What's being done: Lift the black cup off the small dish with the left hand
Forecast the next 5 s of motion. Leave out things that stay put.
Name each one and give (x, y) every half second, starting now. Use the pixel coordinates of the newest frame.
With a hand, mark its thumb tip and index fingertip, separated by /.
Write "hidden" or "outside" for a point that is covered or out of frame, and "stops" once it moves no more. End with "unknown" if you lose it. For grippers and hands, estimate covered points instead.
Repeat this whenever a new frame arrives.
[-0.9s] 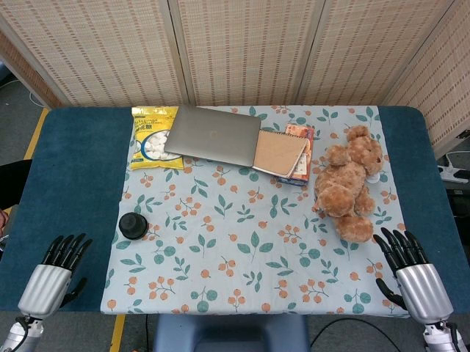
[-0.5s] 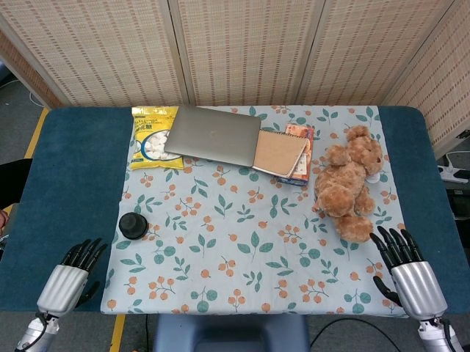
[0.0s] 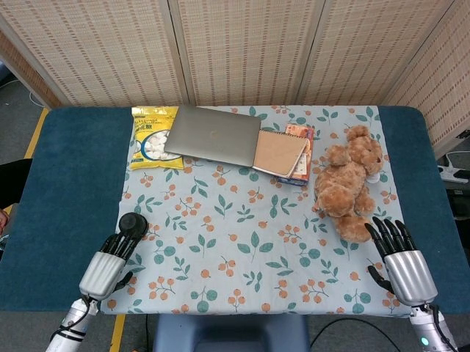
black cup: (133, 225) (133, 225) (134, 225) (134, 225) (134, 225) (134, 223) (131, 217) (132, 203) (109, 178) (120, 178) hidden
small black dish with dice: (134, 227) (134, 227) (136, 227) (136, 227) (136, 227) (135, 224) (133, 218) (140, 205) (111, 176) (125, 178) hidden
left robot hand: (131, 273)/(140, 237) (133, 257)/(142, 222) (139, 248)/(147, 213) (139, 244)/(147, 211) (139, 239)/(147, 208) (137, 235)/(145, 200) (134, 231)/(140, 198) (139, 216)/(139, 185) (103, 178)/(98, 172) (117, 181)/(117, 159) (113, 194)/(118, 171)
right robot hand: (369, 266)/(366, 224) (367, 269)/(361, 226) (366, 269)/(360, 227) (366, 270)/(361, 227) (367, 270)/(361, 227) (367, 270)/(361, 227) (365, 271)/(359, 229) (363, 273)/(355, 230) stops

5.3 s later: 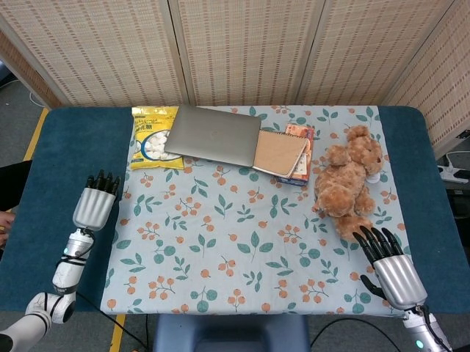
black cup: hidden (154, 216) (155, 220) (156, 221) (156, 221) (156, 221) (156, 221) (157, 217) (151, 211) (127, 210) (128, 212)
left robot hand: (110, 201)/(119, 177) (155, 230)/(166, 197) (160, 232)/(170, 199) (162, 240)/(172, 206) (156, 237)/(167, 198) (150, 234)/(161, 200) (148, 233)/(159, 204) (149, 229)/(158, 200) (143, 225)/(151, 195) (119, 222)/(126, 193) (120, 224)/(128, 188)

